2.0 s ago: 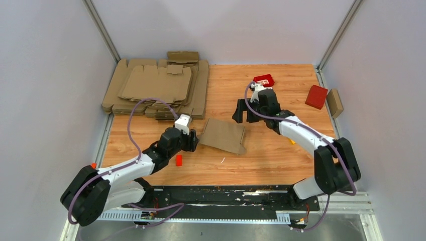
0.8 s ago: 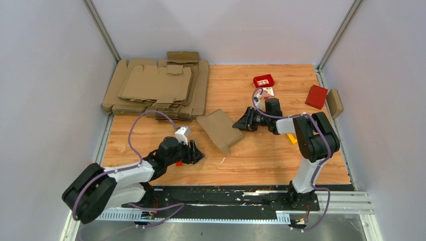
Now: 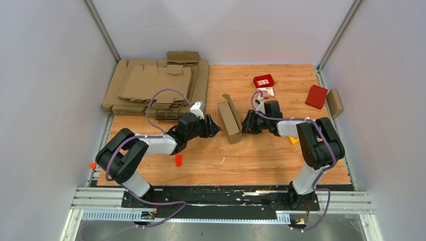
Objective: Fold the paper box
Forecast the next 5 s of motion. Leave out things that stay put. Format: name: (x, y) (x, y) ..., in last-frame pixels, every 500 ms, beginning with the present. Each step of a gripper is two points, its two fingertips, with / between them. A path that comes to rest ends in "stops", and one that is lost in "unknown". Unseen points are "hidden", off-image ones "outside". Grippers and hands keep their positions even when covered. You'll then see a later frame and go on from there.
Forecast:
brown cardboard box: (230, 121) (229, 130) (228, 140) (228, 147) stops
robot's left gripper: (213, 127)/(220, 128) (217, 129)/(224, 129) (219, 152)/(226, 154) (205, 146)/(214, 149) (194, 126)/(205, 129) (202, 118)/(211, 122) (210, 122)/(217, 127) (213, 123)/(217, 126) (208, 121)/(213, 124) (206, 119)/(214, 124) (211, 124)/(216, 127)
robot's right gripper: (237, 129)/(241, 130) (233, 133)/(238, 133) (237, 145)/(242, 143) (240, 141)/(250, 139) (229, 135)/(244, 127) (227, 142)/(240, 135) (229, 144)/(237, 140) (229, 145)/(235, 141) (222, 150)/(236, 140) (224, 153)/(235, 145) (225, 152)/(234, 145)

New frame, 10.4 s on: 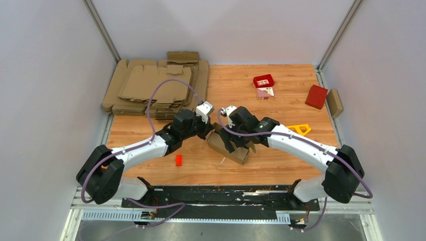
robot's right gripper: (227, 148)/(241, 138) (232, 143)/(239, 138) (232, 143)/(239, 138) (231, 143)/(239, 138) (232, 146)/(249, 136) (249, 150)/(258, 147) (250, 152)/(253, 152) stops

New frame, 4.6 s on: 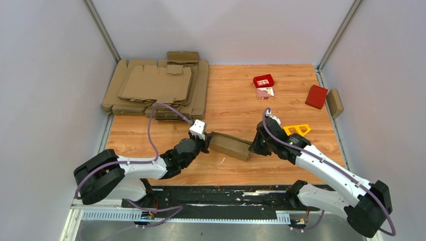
robot's left gripper: (212, 134)/(212, 134) (213, 135)/(213, 135) (213, 135)/(213, 135) (213, 135)/(213, 135) (213, 135)/(213, 135) (213, 136)/(213, 136) (207, 137)/(217, 142) (198, 131)/(209, 135) (204, 135)/(208, 136) (204, 130)/(204, 130) (210, 137)/(210, 137)
robot's right gripper: (250, 149)/(251, 149) (252, 149)/(253, 150) (251, 150)/(253, 150) (249, 153)/(257, 153) (248, 139)/(256, 138) (247, 148)/(248, 148) stops

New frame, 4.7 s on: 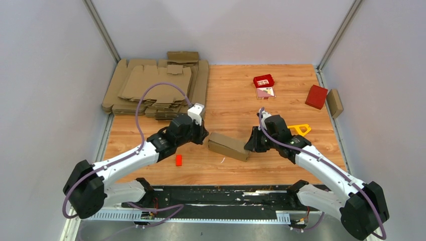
brown cardboard box: (229, 146) (229, 146) (229, 146) (229, 146) (229, 146) (229, 146) (244, 119) (293, 83) (302, 65) (299, 73) (298, 73)
robot's left gripper: (208, 133)/(208, 133) (209, 137)/(209, 137) (209, 136)/(209, 136) (209, 136)/(209, 136) (199, 134)/(202, 136) (188, 142)/(195, 145) (186, 139)/(192, 142) stops
robot's right gripper: (245, 147)/(247, 147) (245, 147)/(247, 147) (248, 145)/(250, 145) (243, 151)/(255, 149) (226, 147)/(240, 134) (223, 149)/(234, 134) (240, 122)/(246, 116) (290, 86)/(295, 82) (299, 67)/(306, 62) (281, 76)/(296, 69) (267, 78)/(287, 78)

